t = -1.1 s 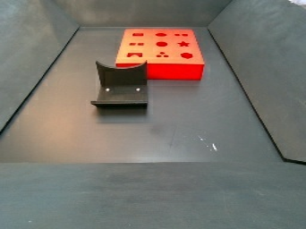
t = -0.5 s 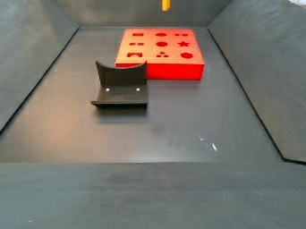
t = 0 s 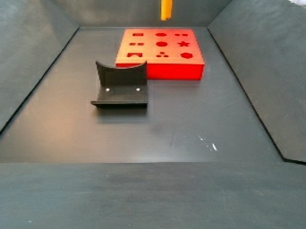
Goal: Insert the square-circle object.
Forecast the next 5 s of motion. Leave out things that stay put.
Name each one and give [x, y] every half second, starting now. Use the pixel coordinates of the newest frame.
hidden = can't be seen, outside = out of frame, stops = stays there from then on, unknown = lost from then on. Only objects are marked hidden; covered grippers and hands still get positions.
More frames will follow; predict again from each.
yellow two-pronged square-circle peg: [166, 10] [169, 11] [172, 13] [176, 13] [181, 14] [182, 15] [182, 15] [182, 16] [182, 17] [184, 17] [182, 18]

